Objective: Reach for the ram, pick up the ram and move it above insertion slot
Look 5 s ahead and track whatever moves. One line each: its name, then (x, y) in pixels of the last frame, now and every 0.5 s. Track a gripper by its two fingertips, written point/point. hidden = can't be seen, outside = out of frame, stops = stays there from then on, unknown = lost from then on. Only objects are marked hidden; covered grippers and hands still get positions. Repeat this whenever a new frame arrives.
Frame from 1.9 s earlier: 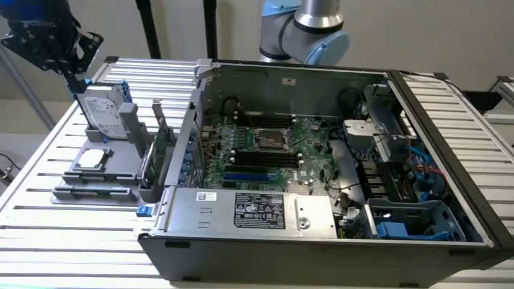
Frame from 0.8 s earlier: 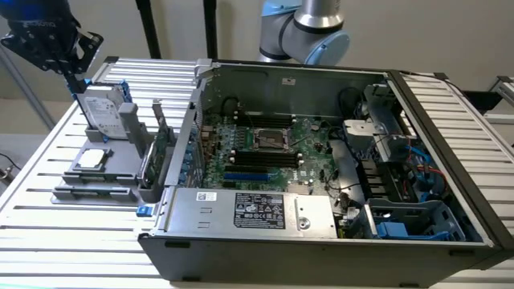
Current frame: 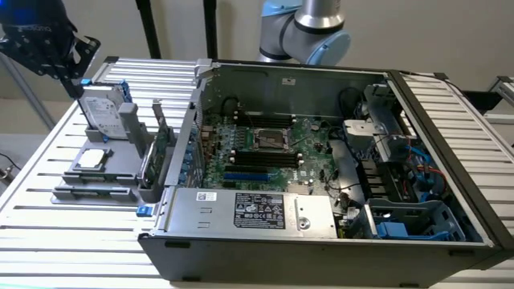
gripper: (80, 94)/(80, 94) (75, 101)/(75, 101) (70, 109)/(70, 109) (67, 117)/(67, 117) (67, 120)/(67, 120) (67, 121)/(67, 121) (67, 122)/(67, 122) stops

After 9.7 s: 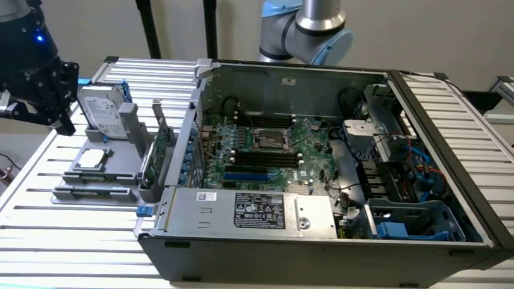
gripper: (69, 134)/(69, 134) (70, 132)/(67, 136) (74, 128)/(64, 140) (77, 132)/(66, 144) (79, 136)/(68, 148) (80, 140)/(70, 152) (81, 145)/(71, 157) (81, 150)/(72, 162) (81, 156)/(72, 168) (81, 161)/(72, 174) (82, 166)/(73, 178)

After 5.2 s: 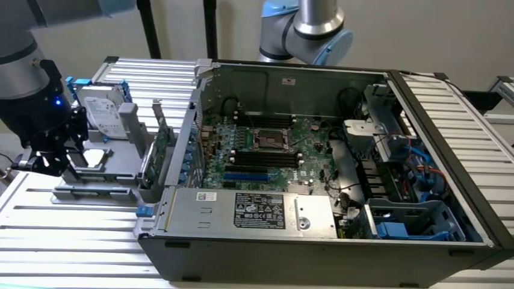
gripper: (82, 167)/(74, 180) (84, 170)/(76, 183) (86, 173)/(78, 186) (87, 176)/(80, 188) (89, 178)/(83, 191) (91, 180)/(85, 193) (93, 182)/(86, 194) (94, 183)/(88, 195) stops

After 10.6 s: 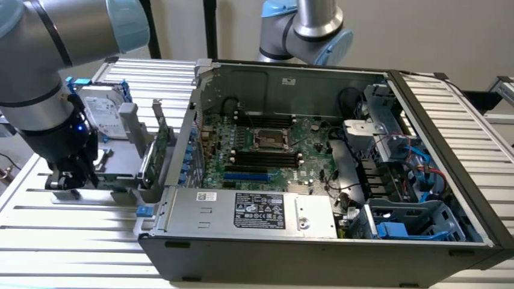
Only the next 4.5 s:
green RAM stick: (88, 185) (86, 179) (84, 172) (82, 164) (84, 155) (87, 146) (90, 135) (93, 124) (101, 116) (111, 109)
gripper: (94, 186)/(93, 188) (90, 180)/(90, 182) (87, 173)/(86, 175) (86, 165)/(85, 166) (89, 156)/(88, 157) (93, 146)/(93, 148) (97, 136)/(97, 137) (102, 125)/(102, 127) (111, 116)/(110, 118) (121, 108)/(120, 110)

